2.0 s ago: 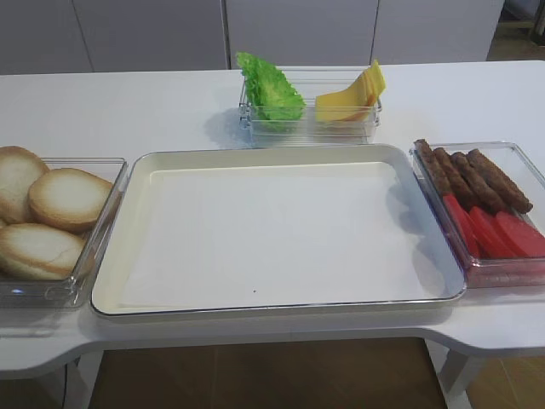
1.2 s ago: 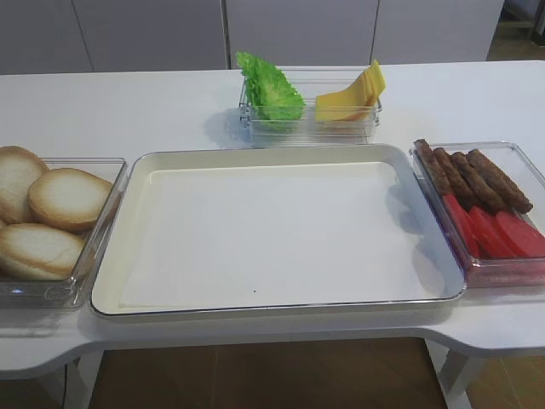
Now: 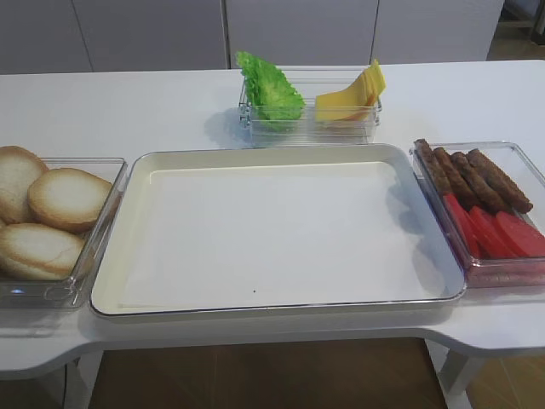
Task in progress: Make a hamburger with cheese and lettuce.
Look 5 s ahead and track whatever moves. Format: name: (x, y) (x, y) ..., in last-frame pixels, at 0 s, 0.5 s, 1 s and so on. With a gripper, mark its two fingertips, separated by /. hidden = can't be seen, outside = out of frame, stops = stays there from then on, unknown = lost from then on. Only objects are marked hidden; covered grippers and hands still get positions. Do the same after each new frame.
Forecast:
toasted bun half: (14, 185) (14, 185) (14, 185) (14, 185) (14, 185) (14, 185) (12, 184) (8, 183) (4, 176) (1, 163) (13, 143)
robot's left gripper: outside outside outside/(5, 132) outside/(26, 156) outside/(30, 167) outside/(19, 172) outside/(17, 171) outside/(8, 171) outside/(2, 164) outside outside

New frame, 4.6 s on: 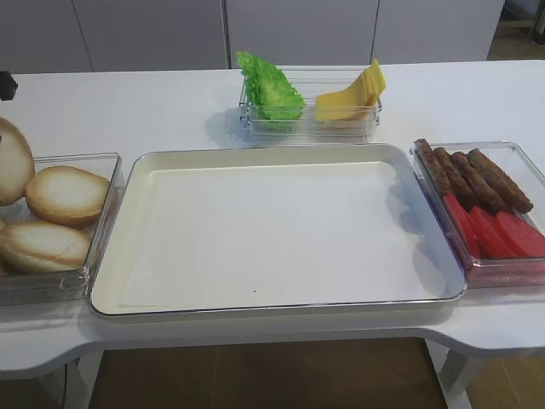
toasted bun half: (1, 161) (17, 138) (32, 115) (115, 95) (198, 89) (247, 130) (277, 143) (296, 155) (292, 180) (286, 198) (282, 205)
robot's left gripper: outside outside (7, 101)/(16, 98) (96, 81)/(104, 77) (176, 81)/(182, 75) (227, 124)/(232, 119) (262, 142)/(267, 135) (274, 153)/(279, 147) (271, 177)/(276, 171) (264, 196)/(269, 191) (262, 199)/(267, 193)

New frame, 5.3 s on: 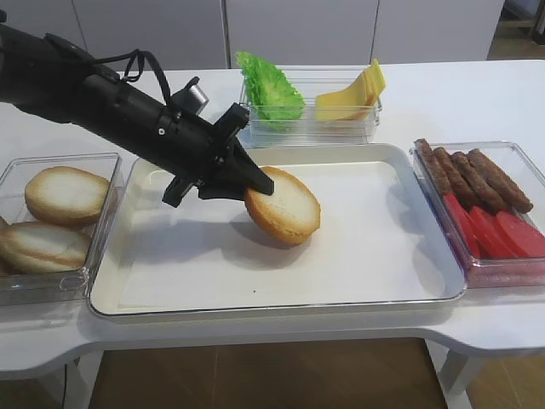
toasted bun half: (282, 205) (280, 208) (278, 212) (275, 213) (274, 219) stops
robot's left gripper: (262, 199)/(267, 193) (260, 200)/(269, 192) (253, 207)/(277, 184) (245, 206)/(272, 182) (220, 197)/(251, 179) (166, 187)/(202, 178) (87, 153)/(130, 154) outside/(42, 148) outside outside outside

